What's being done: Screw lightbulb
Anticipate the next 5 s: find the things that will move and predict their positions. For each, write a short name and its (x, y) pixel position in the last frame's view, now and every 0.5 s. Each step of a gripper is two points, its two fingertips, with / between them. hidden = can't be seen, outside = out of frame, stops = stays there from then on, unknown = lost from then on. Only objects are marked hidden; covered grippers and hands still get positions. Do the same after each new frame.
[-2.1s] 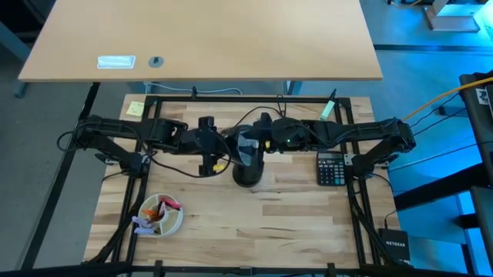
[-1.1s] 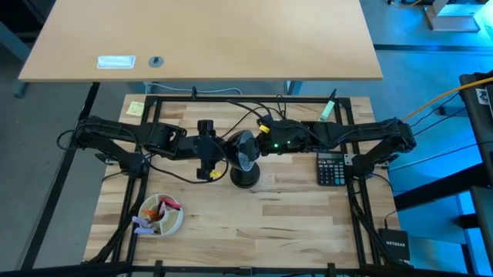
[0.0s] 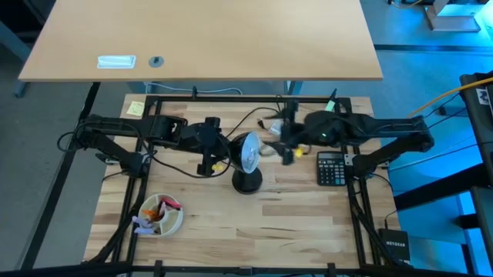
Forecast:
robot's right gripper: (262, 140)/(263, 118) (259, 163)/(252, 146) (248, 154)/(239, 144) (245, 151)/(236, 142) (243, 152)/(237, 143) (243, 156)/(235, 145) (243, 155)/(236, 147) (243, 155)/(236, 145) (243, 153)/(237, 144) (240, 156)/(239, 142) (236, 157)/(240, 143)

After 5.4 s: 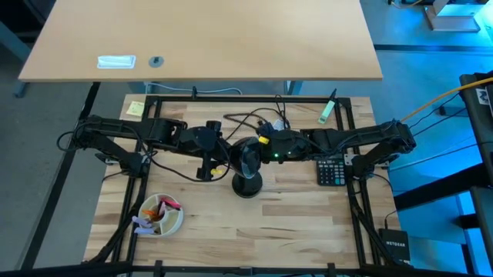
robot's right gripper: (234, 153)/(241, 147) (234, 150)/(242, 149) (240, 152)/(248, 144) (265, 157)/(265, 134) (269, 167)/(265, 144) (250, 160)/(245, 148) (244, 157)/(237, 149) (242, 155)/(234, 148) (238, 154)/(234, 145) (233, 154)/(235, 140) (229, 147)/(237, 140)

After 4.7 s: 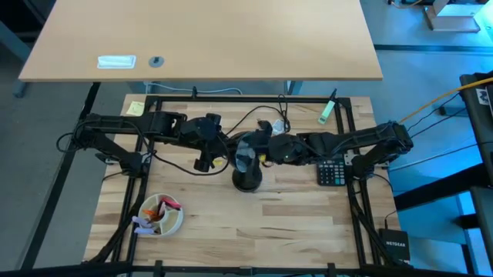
robot's right gripper: (231, 152)/(236, 139) (229, 143)/(237, 141) (229, 145)/(239, 141) (247, 144)/(254, 132) (259, 146)/(261, 123) (267, 166)/(262, 146) (247, 155)/(239, 145) (242, 152)/(234, 143) (239, 156)/(235, 144) (232, 158)/(237, 143) (229, 153)/(238, 149)

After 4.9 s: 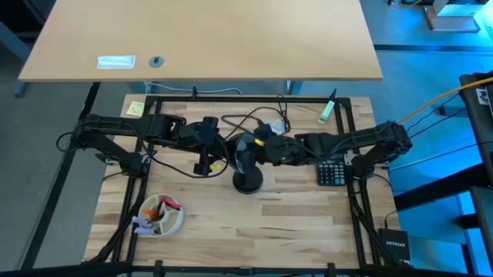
white lightbulb: (240, 153) (241, 152) (244, 152) (245, 151) (246, 150) (246, 149) (247, 148) (247, 146) (247, 144) (247, 143) (246, 152)
robot's right gripper: (229, 154)/(238, 148) (229, 150)/(237, 149) (234, 150)/(244, 140) (254, 150)/(262, 133) (266, 153)/(272, 133) (266, 157)/(271, 137) stops

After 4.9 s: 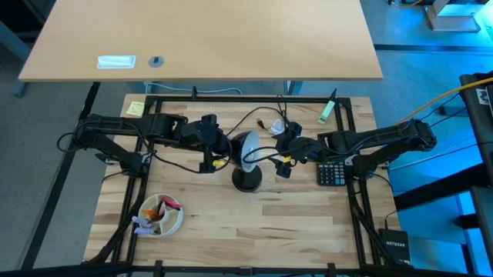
robot's left gripper: (226, 137)/(226, 154) (209, 134)/(209, 152) (186, 137)/(187, 147) (179, 143)/(179, 145) (184, 149)/(184, 152) (190, 154)/(190, 157) stops
robot's right gripper: (267, 157)/(272, 138) (270, 161)/(275, 142) (278, 159)/(279, 149) (288, 154)/(288, 153) (293, 158)/(293, 156) (300, 155)/(300, 153) (302, 161)/(302, 159) (305, 167)/(305, 165) stops

